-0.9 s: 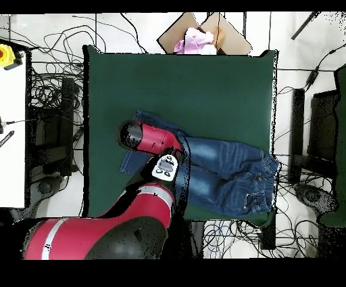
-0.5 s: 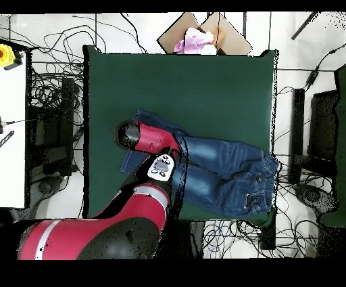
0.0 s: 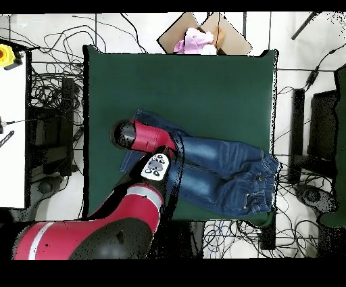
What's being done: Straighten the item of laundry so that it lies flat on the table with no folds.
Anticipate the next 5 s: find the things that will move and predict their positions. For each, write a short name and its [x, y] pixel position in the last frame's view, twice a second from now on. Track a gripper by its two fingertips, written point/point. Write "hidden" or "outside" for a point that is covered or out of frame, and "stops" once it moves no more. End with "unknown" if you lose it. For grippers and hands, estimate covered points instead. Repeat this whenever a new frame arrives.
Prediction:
blue denim jeans: [203, 166] [203, 166] [203, 166] [203, 166] [203, 166] [203, 166] [203, 166] [202, 165] [198, 163] stops
gripper: [148, 130]/[148, 130] [142, 127]/[142, 127] [138, 120]/[138, 120] [137, 118]/[137, 118] [138, 120]/[138, 120] [138, 120]/[138, 120] [137, 118]/[137, 118] [132, 118]/[132, 118] [123, 118]/[123, 118] [122, 118]/[122, 118] [127, 118]/[127, 118]

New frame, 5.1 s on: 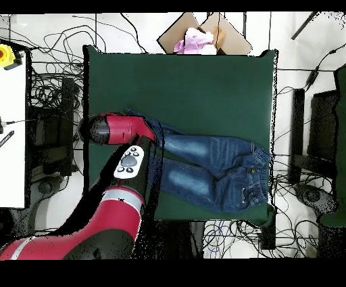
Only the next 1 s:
gripper: [131, 120]/[131, 120] [135, 124]/[135, 124] [140, 136]/[140, 136]

